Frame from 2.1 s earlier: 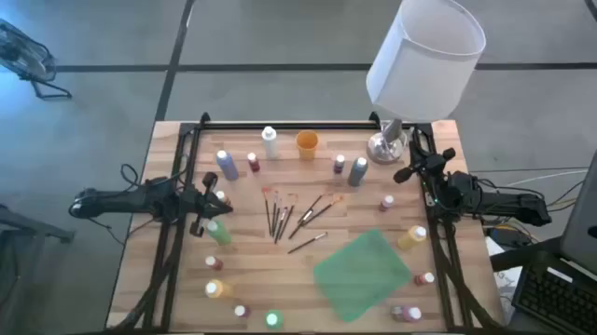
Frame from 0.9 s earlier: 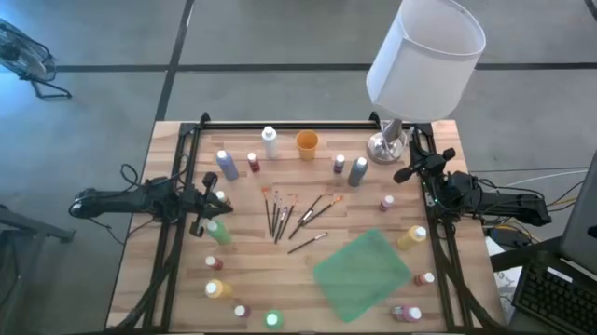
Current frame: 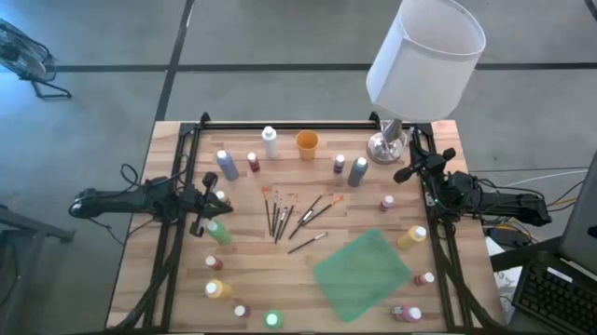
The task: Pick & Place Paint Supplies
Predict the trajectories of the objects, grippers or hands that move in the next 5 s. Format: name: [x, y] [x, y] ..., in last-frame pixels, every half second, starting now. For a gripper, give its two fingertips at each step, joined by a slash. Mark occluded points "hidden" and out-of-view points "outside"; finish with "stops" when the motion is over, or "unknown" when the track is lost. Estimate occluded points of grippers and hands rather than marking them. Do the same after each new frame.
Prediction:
robot's right gripper: [409, 141]/[409, 141] [399, 146]/[399, 146] [405, 163]/[405, 163] [377, 162]/[377, 162] [347, 184]/[347, 184] [350, 186]/[350, 186] [346, 189]/[346, 181] [345, 191]/[343, 180] [344, 194]/[342, 187] stops

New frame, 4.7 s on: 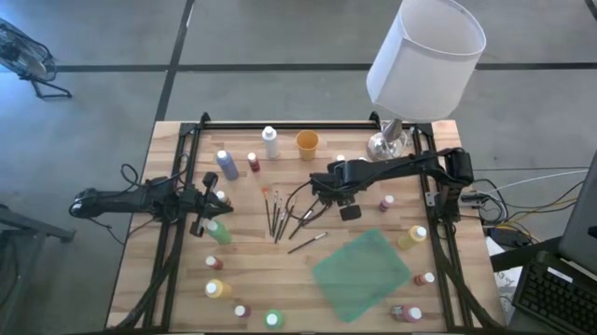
paintbrush with wide orange bristles: [323, 211] [323, 211] [323, 211] [323, 211] [323, 212] [319, 205] [314, 187] [312, 158] [314, 138] hidden hidden
robot's right gripper: [340, 196]/[339, 191] [339, 197]/[338, 193] [342, 200]/[340, 194] [341, 202]/[340, 197] [342, 201]/[342, 201] [342, 203]/[342, 203] [333, 177]/[333, 177] [336, 135]/[336, 135] [336, 105]/[336, 105] [332, 108]/[332, 108] [328, 113]/[328, 113]

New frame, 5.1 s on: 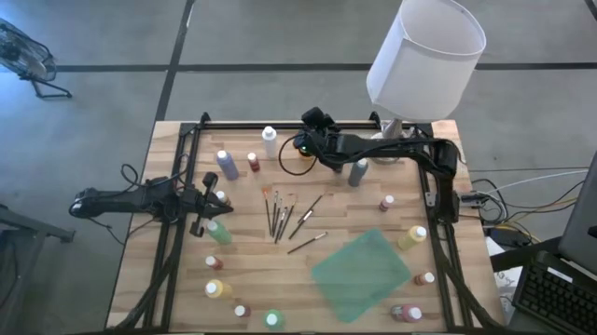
robot's right gripper: [327, 115]/[327, 115] [324, 119]/[324, 119] [320, 125]/[319, 124] [326, 123]/[320, 116] [320, 124]/[317, 116] [303, 164]/[302, 156] [305, 161]/[304, 152] [305, 160]/[304, 152] [306, 154]/[305, 146] stops

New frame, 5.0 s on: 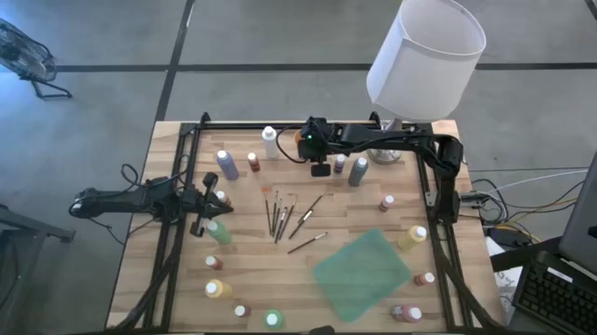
robot's right gripper: [307, 152]/[307, 146] [308, 151]/[308, 144] [308, 152]/[308, 145] [309, 150]/[309, 147] [311, 152]/[311, 148] [315, 152]/[315, 152] [320, 152]/[320, 152] [318, 156]/[318, 155] stops

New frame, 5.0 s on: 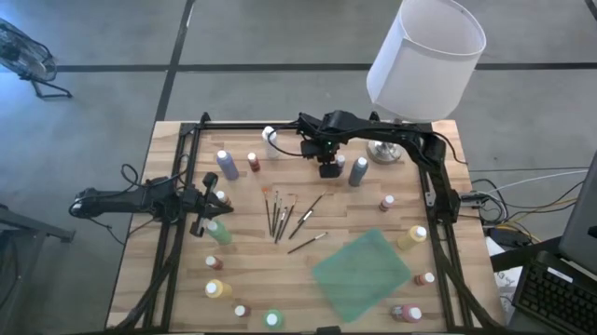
robot's right gripper: [321, 159]/[321, 159] [319, 162]/[319, 161] [319, 163]/[319, 157] [318, 159]/[317, 149] [327, 168]/[326, 159] [330, 189]/[329, 183] [329, 196]/[328, 192] [326, 195]/[323, 189] [321, 182]/[319, 177] [327, 186]/[325, 182] [328, 189]/[324, 182]

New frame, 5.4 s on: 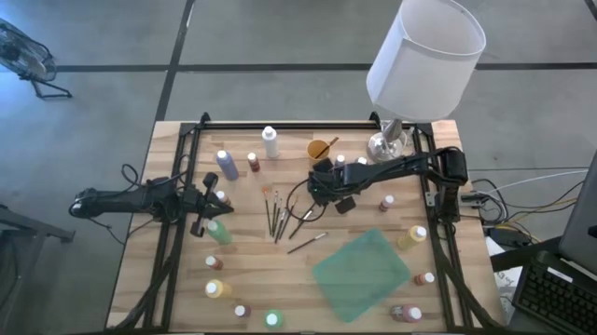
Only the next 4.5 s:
thin black fan paintbrush: [313, 205] [313, 205] [313, 205] [312, 203] [310, 193] hidden [325, 136] [321, 138] [319, 142] hidden
robot's right gripper: [328, 188]/[325, 182] [330, 189]/[327, 184] [327, 190]/[326, 189] [328, 190]/[328, 190] [322, 179]/[322, 179] [322, 134]/[322, 134] [335, 107]/[334, 107] [331, 106]/[331, 106] [332, 108]/[332, 108] [334, 118]/[334, 118]

